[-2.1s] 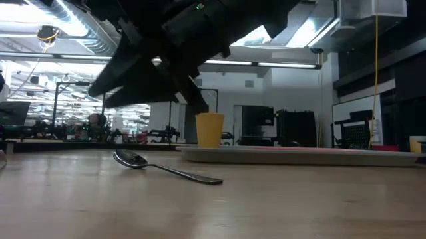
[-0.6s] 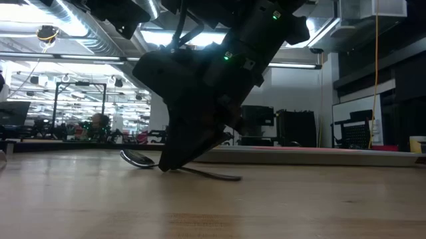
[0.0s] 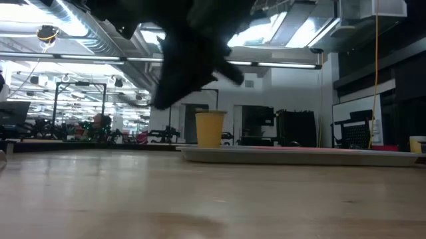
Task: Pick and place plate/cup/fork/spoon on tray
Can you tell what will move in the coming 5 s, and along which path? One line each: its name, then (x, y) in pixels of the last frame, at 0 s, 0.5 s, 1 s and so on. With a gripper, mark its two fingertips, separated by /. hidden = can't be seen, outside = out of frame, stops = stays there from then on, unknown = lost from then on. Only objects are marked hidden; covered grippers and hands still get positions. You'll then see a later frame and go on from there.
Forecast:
metal spoon: (153, 105) (223, 126) (232, 147) hidden hidden hidden hidden hidden hidden hidden hidden
fork with peach handle: (1, 161) (1, 161) (1, 161) (1, 161) (1, 161) (1, 161) (1, 161) (1, 161) (2, 162) (9, 170) (44, 172)
robot's left gripper: (148, 18)/(148, 17) (148, 18)/(148, 18) (148, 18)/(147, 17) (148, 18)/(148, 17) (148, 18)/(147, 17) (148, 18)/(148, 18) (146, 17)/(145, 16) (73, 25)/(73, 25) (4, 112)/(4, 112) outside (102, 163)/(102, 163)
robot's right gripper: (153, 113)/(153, 113) (222, 130)/(222, 130) (230, 152)/(233, 152) (230, 150)/(234, 150) (185, 114)/(190, 114) (94, 79)/(102, 83) outside/(6, 83) (214, 83)/(220, 84) (266, 63)/(271, 64) (279, 62)/(284, 63) (280, 64)/(285, 65)

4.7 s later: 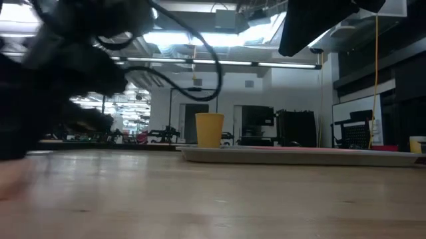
fork with peach handle: (12, 174) (65, 171) (118, 168) (161, 166) (161, 166) (161, 166) (161, 166) (161, 166) (164, 165) (168, 165) (174, 164)
robot's left gripper: (1, 170)/(1, 170) (105, 156)/(105, 156) (106, 139)/(106, 139) (119, 117)/(117, 118) (115, 121)/(111, 123) (121, 118)/(108, 124) (139, 114)/(130, 119) (124, 125)/(114, 134) (121, 139)/(111, 148) (130, 151)/(121, 159) (136, 161)/(128, 169)
robot's right gripper: (278, 62)/(283, 63) (280, 64)/(285, 65) (280, 65)/(285, 66) (282, 65)/(287, 66) (287, 63)/(292, 64) (291, 61)/(295, 62) (290, 61)/(295, 62) (290, 61)/(295, 62) (294, 62)/(298, 63) (297, 64)/(302, 65) (300, 64)/(304, 65)

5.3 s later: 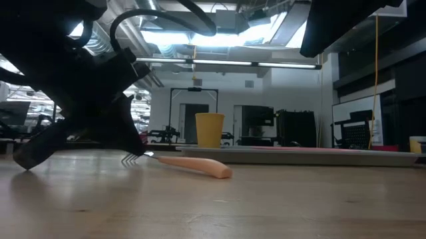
robot's left gripper: (136, 159)/(135, 160) (140, 145)/(140, 145) (122, 139)/(118, 143) (104, 164)/(100, 167) (119, 151)/(116, 154) (103, 171)/(97, 175) (124, 141)/(116, 149) (138, 122)/(133, 131) (134, 129)/(129, 138) stops

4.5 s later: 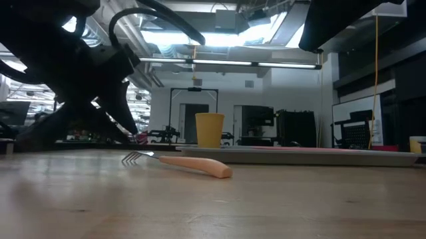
fork with peach handle: (178, 163) (178, 163) (178, 163) (179, 163) (179, 163) (190, 163) (179, 159) (144, 142) (123, 131) (123, 160) (125, 170)
robot's left gripper: (136, 132)/(129, 141) (135, 132)/(129, 141) (133, 131)/(126, 140) (135, 138)/(128, 147) (138, 143)/(131, 151) (147, 160)/(140, 168) (143, 151)/(143, 151) (110, 145)/(110, 145) (82, 141)/(82, 141) (89, 158)/(84, 157) (111, 162)/(105, 162)
robot's right gripper: (299, 58)/(303, 59) (299, 58)/(303, 59) (299, 58)/(303, 59) (299, 58)/(303, 59) (301, 58)/(305, 59) (304, 60)/(308, 61) (310, 63)/(314, 64) stops

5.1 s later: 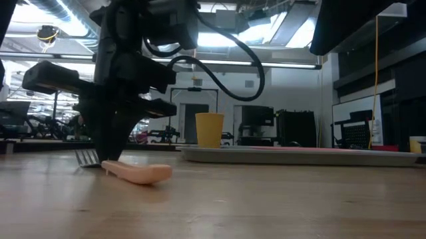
fork with peach handle: (125, 170) (126, 170) (126, 170) (126, 170) (146, 170) (162, 170) stops
robot's left gripper: (111, 162)/(104, 162) (123, 159)/(117, 159) (71, 137)/(63, 136) (78, 157)/(69, 157) (110, 166)/(102, 167) (149, 150)/(143, 151) (39, 113)/(31, 112) (73, 91)/(67, 90) (100, 57)/(97, 55) (104, 64)/(102, 63) (105, 67)/(104, 66)
robot's right gripper: (310, 63)/(314, 64) (311, 63)/(314, 63) (310, 62)/(314, 63) (311, 63)/(315, 64) (323, 62)/(326, 63) (320, 60)/(323, 62) (200, 53)/(206, 57) (136, 48)/(142, 54) (134, 93)/(141, 97) (144, 101)/(150, 104) (150, 106)/(156, 109)

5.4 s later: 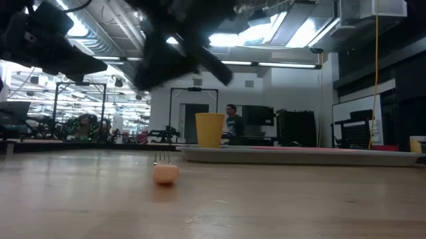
fork with peach handle: (165, 170) (165, 170) (165, 170) (165, 170) (167, 170) (172, 169) (176, 167) (180, 164) (186, 158) (194, 144) (203, 130)
robot's right gripper: (134, 93)/(140, 96) (88, 90)/(94, 94) (140, 120)/(150, 122) (148, 138)/(164, 141) (155, 161)/(171, 163) (152, 167)/(170, 168) (173, 182)/(189, 180) (173, 177)/(185, 176) (164, 171)/(176, 170) (172, 127)/(183, 128) (199, 119)/(208, 119)

